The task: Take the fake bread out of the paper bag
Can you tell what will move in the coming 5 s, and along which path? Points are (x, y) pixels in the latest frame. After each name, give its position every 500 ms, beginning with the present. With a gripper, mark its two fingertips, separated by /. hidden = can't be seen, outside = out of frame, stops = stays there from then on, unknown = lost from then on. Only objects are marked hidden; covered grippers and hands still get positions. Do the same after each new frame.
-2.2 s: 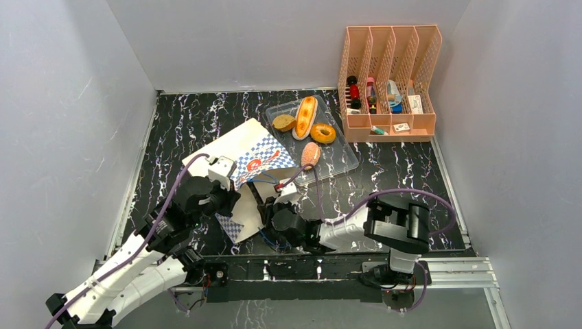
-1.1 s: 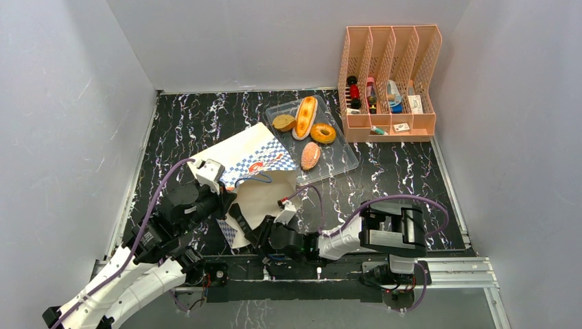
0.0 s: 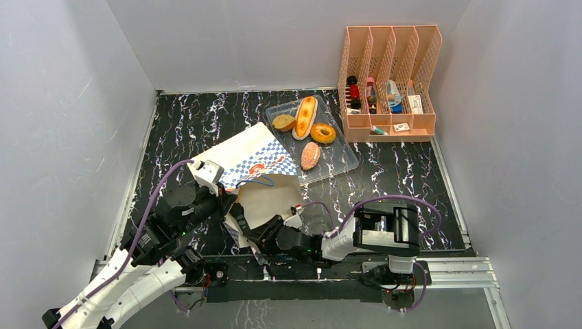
blue checkered paper bag: (246, 183) (246, 182) (240, 180) (235, 178) (238, 178) (244, 180) (246, 180) (242, 178) (237, 176) (236, 172) (233, 168)
orange ring bagel: hidden hidden hidden hidden hidden hidden (251, 190) (257, 196) (279, 186) (293, 183) (299, 174)
black tongs: (247, 233) (247, 228) (243, 227) (239, 225) (244, 224) (254, 223) (264, 226) (275, 240) (292, 230) (307, 223) (309, 217)
robot's left gripper: (238, 195)/(238, 195) (239, 196)/(239, 196) (240, 197)/(240, 197) (240, 197)/(240, 197) (237, 196)/(237, 196) (235, 195)/(235, 195) (233, 193)/(233, 193) (222, 190)/(222, 190) (217, 189)/(217, 189) (217, 189)/(217, 189) (224, 186)/(224, 186)
robot's right gripper: (245, 234)/(248, 238) (243, 228)/(246, 234) (240, 223)/(244, 229) (233, 219)/(237, 225) (240, 219)/(240, 220) (254, 224)/(255, 224) (263, 228)/(263, 229) (278, 241)/(279, 241) (299, 230)/(300, 231) (312, 224)/(313, 224) (308, 222)/(309, 222)

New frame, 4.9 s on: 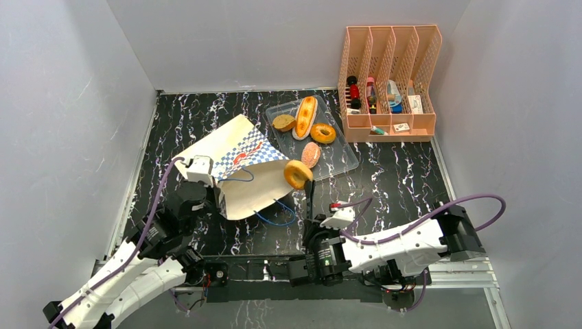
orange ring bagel: (298, 175) (302, 170) (301, 166) (297, 139) (304, 131) (309, 131) stops
black tongs: (309, 217) (311, 216) (309, 212) (306, 179) (310, 168) (311, 166) (311, 164) (303, 182) (294, 203) (281, 213) (265, 210)
robot's left gripper: (219, 189)/(219, 189) (226, 185)/(226, 185) (226, 184)/(226, 184) (226, 184)/(226, 184) (226, 184)/(226, 184) (226, 183)/(226, 183) (227, 183)/(227, 183) (227, 183)/(227, 183) (231, 184)/(231, 184) (239, 185)/(239, 185) (241, 186)/(241, 186)
robot's right gripper: (310, 222)/(311, 222) (311, 221)/(312, 221) (310, 217)/(311, 218) (304, 180)/(304, 180) (317, 170)/(318, 170) (314, 167)/(315, 167) (310, 163)/(316, 164) (312, 159)/(316, 160) (305, 171)/(310, 171) (285, 214)/(290, 213) (272, 222)/(278, 221)

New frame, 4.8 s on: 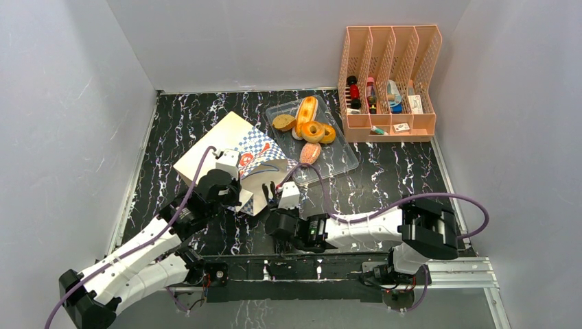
blue checkered paper bag: (234, 163) (234, 163) (234, 164) (235, 165) (235, 166) (236, 167) (236, 168) (236, 168) (236, 168) (239, 169) (247, 170)
black tongs: (274, 214) (264, 206) (265, 198) (263, 190) (264, 191) (268, 199) (270, 200) (271, 201) (271, 201) stops
robot's left gripper: (241, 186)/(241, 186) (242, 187)/(242, 187) (242, 188)/(242, 188) (243, 189)/(243, 189) (244, 190)/(244, 190) (244, 191)/(244, 191) (245, 192)/(245, 192) (245, 192)/(245, 192) (245, 192)/(245, 192) (246, 192)/(246, 192) (250, 199)/(250, 199)
robot's right gripper: (272, 222)/(278, 221) (266, 216)/(273, 214) (267, 199)/(274, 197) (262, 195)/(271, 193) (265, 198)/(278, 194) (269, 213)/(282, 209) (269, 209)/(283, 205) (268, 210)/(281, 206) (272, 210)/(275, 209) (277, 211)/(280, 210) (271, 218)/(273, 217)

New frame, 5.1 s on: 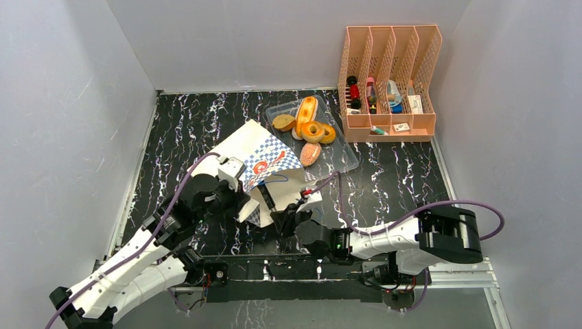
blue checkered paper bag: (249, 173) (260, 184) (261, 189) (261, 190) (261, 191) (253, 192) (244, 193) (240, 191) (244, 187) (250, 185) (256, 183)
black tongs: (271, 207) (263, 220) (261, 225) (260, 212) (259, 198) (251, 204) (243, 209) (238, 238) (243, 249) (251, 239) (258, 210)
robot's left gripper: (251, 197)/(251, 197) (248, 202)/(248, 202) (250, 205)/(250, 205) (252, 206)/(252, 206) (255, 208)/(255, 208) (257, 207)/(257, 207) (253, 205)/(253, 205) (244, 198)/(244, 198) stops
robot's right gripper: (272, 214)/(274, 213) (262, 225)/(265, 224) (259, 229)/(261, 229) (260, 219)/(262, 219) (254, 197)/(257, 197) (247, 196)/(249, 196) (231, 208)/(233, 208) (231, 236)/(232, 235) (234, 259)/(235, 258) (247, 251)/(249, 250) (252, 226)/(254, 226)

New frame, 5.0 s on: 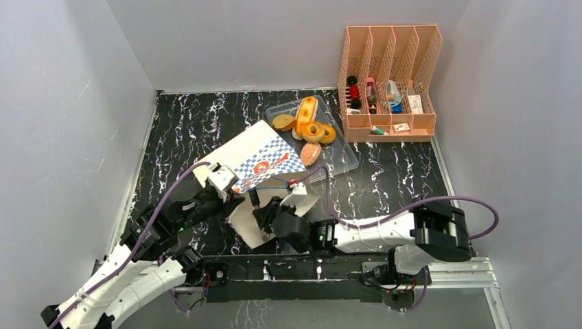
black tongs: (258, 211) (260, 203) (253, 201) (247, 204) (247, 219) (253, 232) (260, 233) (265, 235) (264, 234) (258, 229) (254, 224)
robot's right gripper: (255, 212)/(257, 212) (258, 203)/(260, 203) (250, 205)/(252, 206) (236, 208)/(238, 208) (238, 227)/(240, 227) (249, 236)/(250, 236) (256, 240)/(259, 240) (269, 244)/(273, 246) (259, 239)/(262, 243) (252, 235)/(256, 239) (249, 228)/(252, 233)

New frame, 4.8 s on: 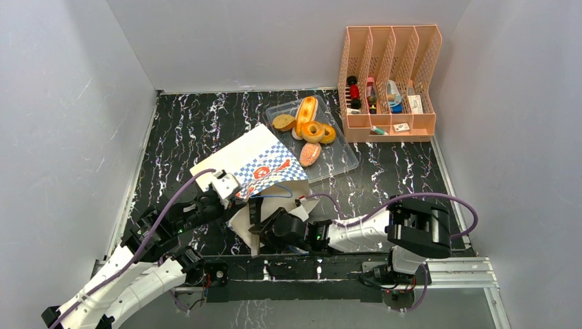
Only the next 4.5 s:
blue checkered paper bag: (255, 185) (248, 184) (248, 182) (246, 181) (243, 178) (239, 170) (227, 165) (224, 160) (232, 150) (236, 140)
flat yellow bread slice: hidden hidden hidden hidden hidden (267, 185) (284, 181) (306, 165) (330, 142) (345, 137)
black tongs: (255, 225) (254, 222) (257, 216) (257, 214) (270, 217) (287, 219) (304, 221) (320, 210) (332, 183) (341, 170)
robot's left gripper: (247, 203)/(247, 203) (247, 203)/(247, 203) (251, 206)/(251, 206) (249, 206)/(249, 206) (248, 199)/(248, 199) (237, 183)/(237, 183) (219, 165)/(219, 165) (210, 149)/(210, 149) (208, 139)/(208, 139) (207, 135)/(207, 135)
robot's right gripper: (251, 231)/(255, 236) (249, 227)/(253, 232) (253, 219)/(257, 225) (252, 218)/(252, 219) (268, 214)/(269, 215) (285, 222)/(286, 223) (304, 225)/(305, 226) (319, 205)/(320, 206) (326, 184)/(326, 184) (336, 167)/(337, 168)

